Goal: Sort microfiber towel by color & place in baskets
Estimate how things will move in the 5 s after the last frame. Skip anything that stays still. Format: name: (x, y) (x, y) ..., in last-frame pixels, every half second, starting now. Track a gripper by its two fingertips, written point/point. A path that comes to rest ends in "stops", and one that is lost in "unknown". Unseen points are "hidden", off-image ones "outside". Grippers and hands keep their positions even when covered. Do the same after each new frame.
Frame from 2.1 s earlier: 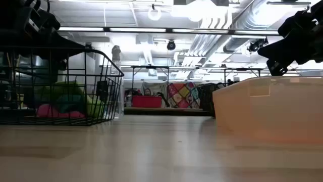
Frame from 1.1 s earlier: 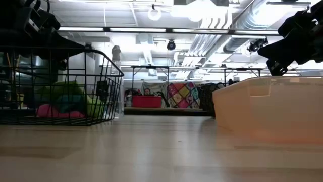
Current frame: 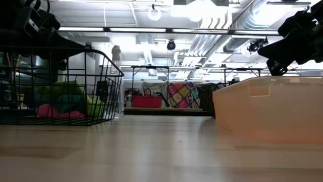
green towel: (71, 98) (71, 98) (71, 98) (71, 98) (71, 98) (70, 98) (70, 97) (78, 86) (99, 50) (145, 26) (227, 19)
robot's left gripper: (85, 50)/(85, 50) (85, 50)/(85, 50) (83, 1)/(83, 1) (99, 40)/(104, 36) (72, 78)/(83, 79) (66, 89)/(78, 90) (70, 88)/(74, 89) (94, 58)/(94, 58) outside outside outside

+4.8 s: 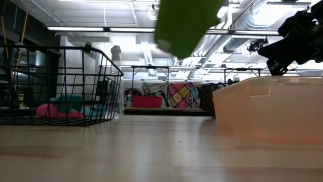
green towel: (188, 18) (286, 21) (286, 41) (292, 66) (284, 78) (280, 90) (278, 104) (278, 104) (278, 104) (278, 104) (278, 79)
robot's left gripper: outside outside outside outside (279, 17)/(279, 17) (266, 46)/(275, 36) (237, 39)/(248, 18) (193, 49)/(194, 26) (209, 79)/(210, 70) (221, 89)/(221, 82) (239, 22)/(239, 21)

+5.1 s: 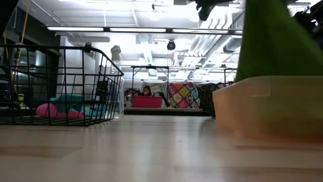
green towel: (278, 73) (289, 91) (290, 99) (291, 103) (292, 106) stops
robot's left gripper: outside (285, 57)/(285, 57) (271, 71)/(279, 62) (251, 59)/(262, 40) (187, 18)/outside (80, 62)/(91, 59) (63, 82)/(75, 85) (66, 85)/(78, 88) (47, 100)/(62, 103) (62, 98)/(65, 98) (60, 97)/(67, 98)

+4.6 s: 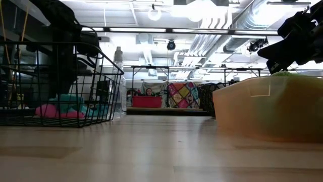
teal towel: (76, 107) (76, 106) (77, 106) (67, 83) (54, 55) (46, 45) (43, 64) (48, 76) (46, 95) (43, 108) (43, 108)
robot's left gripper: (63, 98)/(64, 98) (60, 98)/(69, 100) (65, 103)/(66, 103) (85, 54)/(85, 54) outside (56, 2)/(56, 2) (49, 23)/(49, 23) (48, 27)/(47, 25) (36, 26)/(26, 1) outside outside

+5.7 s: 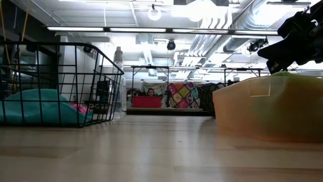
teal towel: hidden hidden (61, 34) (56, 46) (56, 65) (48, 78) (44, 81) (44, 85) stops
robot's left gripper: outside outside outside outside (70, 13)/(70, 13) (39, 50)/(39, 50) (31, 50)/(28, 47) (88, 10)/outside (152, 2)/outside outside outside
robot's right gripper: (258, 54)/(258, 54) (258, 54)/(258, 54) (258, 54)/(258, 54) (258, 54)/(258, 54) (258, 54)/(258, 54) (258, 54)/(258, 54) (258, 54)/(258, 54) (258, 54)/(258, 54) (258, 54)/(258, 54) (250, 28)/(250, 28) outside

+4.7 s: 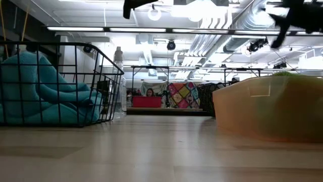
teal towel: hidden hidden hidden hidden hidden hidden hidden (173, 28) (137, 19) (166, 17) (183, 8)
robot's left gripper: outside outside (133, 4)/outside (133, 3)/outside (133, 3)/outside (133, 4)/outside outside outside outside outside outside
robot's right gripper: (258, 5)/(258, 5) outside outside outside outside outside outside outside outside outside outside

